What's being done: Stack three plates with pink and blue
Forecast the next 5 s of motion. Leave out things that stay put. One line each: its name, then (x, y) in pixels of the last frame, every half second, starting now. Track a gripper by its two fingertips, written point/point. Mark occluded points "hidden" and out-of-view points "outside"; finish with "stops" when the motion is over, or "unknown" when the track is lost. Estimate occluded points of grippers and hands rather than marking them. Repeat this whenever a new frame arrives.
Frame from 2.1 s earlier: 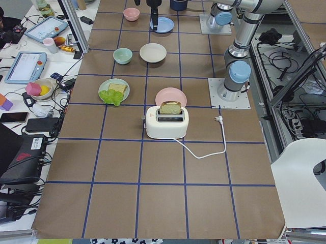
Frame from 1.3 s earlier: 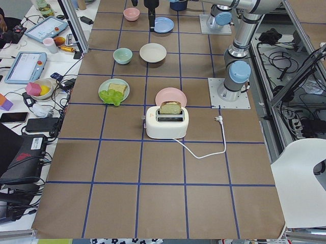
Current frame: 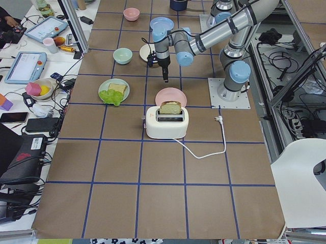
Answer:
pink plate: (171, 98) (171, 98) (171, 98) (170, 97) (165, 89) (159, 82) (156, 70) (153, 57) (151, 47) (152, 50) (153, 52)
left gripper: (167, 82)/(166, 80) (170, 87)/(169, 84) (172, 90)/(172, 88) (171, 87)/(171, 86) (166, 79)/(166, 78) (161, 71)/(161, 69) (157, 59)/(157, 58) (154, 46)/(154, 45) (151, 36)/(151, 34) stops
right gripper: outside outside (156, 6)/(156, 4) (161, 15)/(161, 13) (162, 17)/(162, 15) (163, 19)/(163, 17) (163, 19)/(163, 18) (163, 20)/(163, 18) (163, 19)/(163, 18) (163, 16)/(163, 15) (163, 13)/(163, 12)

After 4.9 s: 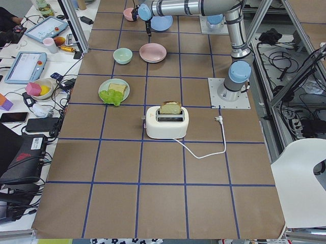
blue plate: (161, 22) (160, 20) (158, 27) (156, 36) (155, 42) (155, 45) (155, 47) (154, 49) stops
left gripper: (150, 37)/(150, 35) (147, 33)/(146, 31) (147, 37)/(147, 35) (148, 42)/(148, 40) (148, 44)/(148, 42) (147, 41)/(147, 38) stops
right gripper: (163, 14)/(163, 13) (162, 11)/(162, 10) (161, 18)/(161, 17) (160, 27)/(160, 26) (159, 34)/(159, 32) (159, 36)/(159, 35) (159, 38)/(159, 37) outside outside outside outside

